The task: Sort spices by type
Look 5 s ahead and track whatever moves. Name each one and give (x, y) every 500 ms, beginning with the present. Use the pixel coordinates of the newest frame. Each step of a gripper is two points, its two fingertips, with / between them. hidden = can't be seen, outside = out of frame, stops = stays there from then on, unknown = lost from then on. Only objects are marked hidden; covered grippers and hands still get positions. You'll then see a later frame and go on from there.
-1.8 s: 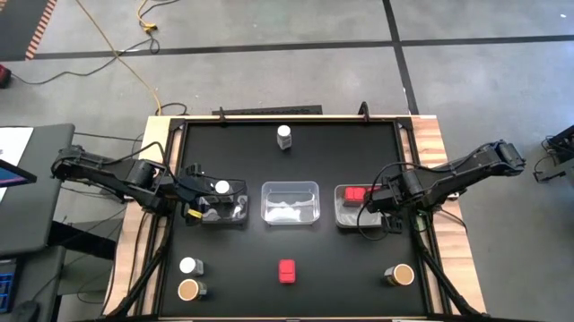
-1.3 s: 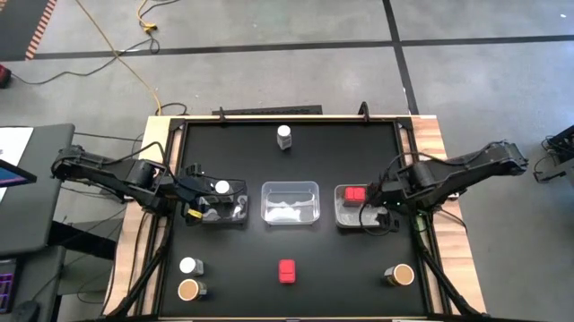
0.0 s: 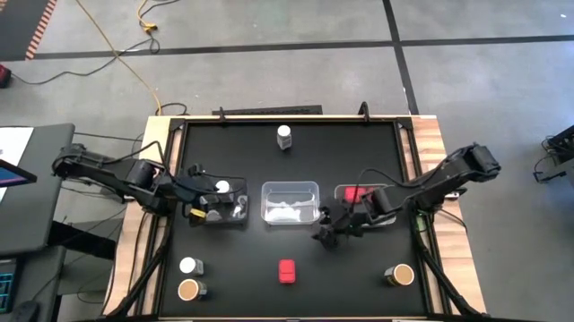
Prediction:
robot's left gripper: (219, 193)/(220, 208) (218, 208)/(224, 223) (202, 248)/(216, 258) (170, 281)/(186, 288) (168, 282)/(185, 288) (167, 282)/(188, 290) (170, 286)/(192, 292) (174, 289)/(196, 294) (175, 288)/(197, 294) (175, 286)/(196, 292) (172, 283)/(193, 290)
robot's right gripper: (313, 239)/(320, 225) (329, 241)/(335, 225) (341, 251)/(344, 232) stops

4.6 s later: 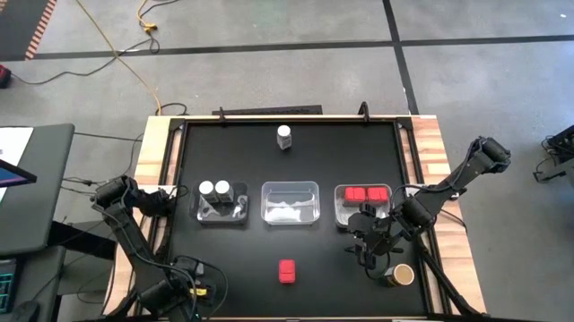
robot's left gripper: (175, 285)/(196, 291) (173, 283)/(194, 290) (173, 284)/(194, 291) (172, 285)/(193, 291) (173, 285)/(194, 292) (175, 286)/(196, 293) (177, 290)/(195, 296) (181, 294)/(199, 300) (203, 279)/(220, 286) (238, 237)/(252, 249) (252, 215)/(266, 224)
robot's right gripper: (346, 252)/(347, 233) (345, 252)/(347, 233) (346, 252)/(347, 233) (346, 252)/(347, 233) (346, 252)/(347, 233) (345, 252)/(347, 233) (346, 252)/(347, 233) (346, 252)/(347, 233) (345, 251)/(346, 232) (353, 240)/(358, 223) (380, 211)/(383, 194)

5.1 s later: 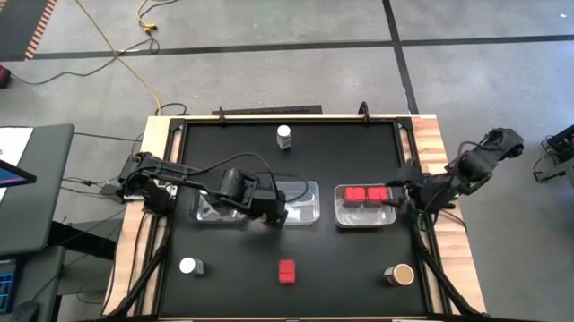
robot's left gripper: (257, 212)/(272, 220) (279, 195)/(295, 197) (276, 192)/(293, 193) (273, 196)/(289, 199) (272, 195)/(287, 199) stops
robot's right gripper: (382, 204)/(385, 187) (378, 206)/(381, 189) (377, 207)/(380, 190) (374, 208)/(377, 192) stops

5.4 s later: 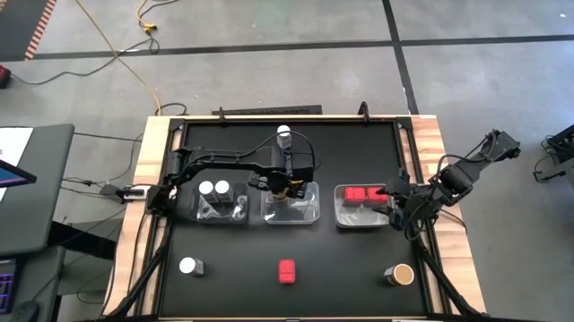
robot's left gripper: (270, 191)/(286, 195) (270, 191)/(287, 195) (270, 190)/(287, 195) (269, 190)/(288, 195) (269, 191)/(288, 196) (269, 190)/(288, 195) (268, 190)/(288, 196) (266, 183)/(284, 193) (274, 187)/(284, 206) (292, 194)/(296, 216) (304, 204)/(307, 227)

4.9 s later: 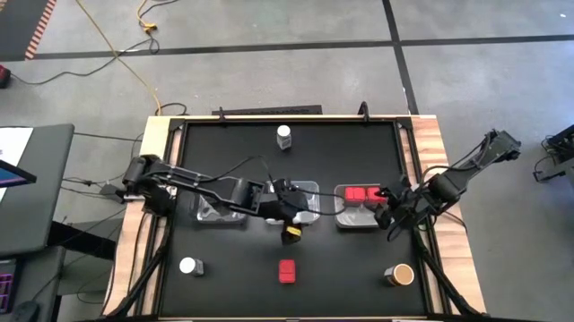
robot's left gripper: (304, 205)/(307, 227) (300, 210)/(302, 234) (288, 223)/(288, 247) (258, 237)/(251, 262) (253, 235)/(247, 259) (254, 233)/(248, 257) stops
robot's right gripper: (366, 208)/(375, 195) (365, 212)/(374, 199) (360, 218)/(371, 203) (355, 221)/(368, 207) (355, 223)/(372, 206) (380, 247)/(398, 231) (385, 272)/(402, 256) (396, 284)/(412, 266) (400, 288)/(416, 269) stops

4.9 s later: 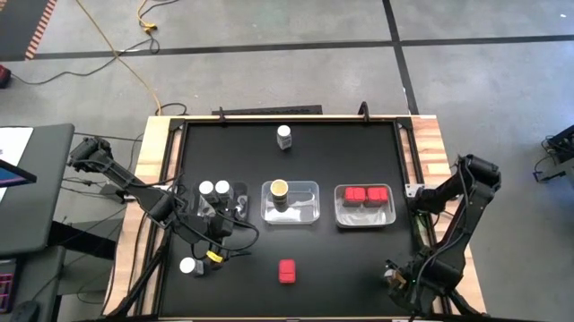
spice jar with tan lid: (398, 277) (389, 273) (364, 256) (328, 211) (306, 191) (302, 191) stops
robot's left gripper: (254, 230)/(249, 255) (245, 228)/(240, 252) (236, 220)/(231, 244) (235, 212)/(232, 236) stops
robot's right gripper: (400, 287)/(412, 272) (395, 286)/(409, 272) (368, 265)/(380, 249) (333, 217)/(340, 200) (314, 197)/(317, 179) (308, 202)/(309, 184) stops

